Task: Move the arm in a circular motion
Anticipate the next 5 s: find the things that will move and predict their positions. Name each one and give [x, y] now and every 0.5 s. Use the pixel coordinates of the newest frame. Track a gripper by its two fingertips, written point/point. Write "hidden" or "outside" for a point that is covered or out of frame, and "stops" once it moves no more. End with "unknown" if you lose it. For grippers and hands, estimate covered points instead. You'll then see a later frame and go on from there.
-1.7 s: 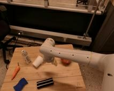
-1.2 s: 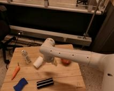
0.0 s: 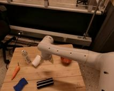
robot's right gripper: [51, 63]/[40, 64] [46, 54]/[44, 54] [53, 44]/[52, 44] [68, 53]/[67, 52] [64, 65]/[63, 64] [48, 78]/[47, 78] [36, 76]/[35, 76] [44, 53]/[43, 53] [60, 41]/[59, 41] [70, 51]/[69, 50] [67, 64]/[66, 64]

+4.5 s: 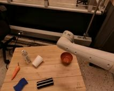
robot's right gripper: [70, 51]/[69, 50] [67, 64]/[66, 64] [49, 73]/[48, 74] [34, 64]/[34, 64] [41, 47]/[40, 47] [56, 43]/[55, 43] [66, 52]/[65, 52] [61, 71]/[60, 71] [39, 81]/[38, 81] [27, 62]/[26, 62] [46, 37]/[45, 38]

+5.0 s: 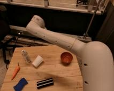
robot's right gripper: [46, 37]/[45, 38] [63, 42]/[63, 42] [71, 54]/[70, 54] [64, 66]/[64, 66] [53, 69]/[52, 69] [32, 69]/[32, 70] [37, 53]/[36, 53] [48, 48]/[47, 48] [60, 52]/[59, 52] [61, 63]/[60, 63] [49, 72]/[48, 72]

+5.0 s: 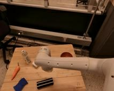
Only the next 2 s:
robot's right gripper: [49, 72]/[48, 72] [37, 69]/[36, 69] [36, 54]/[35, 54] [46, 45]/[45, 45] [59, 48]/[58, 48]

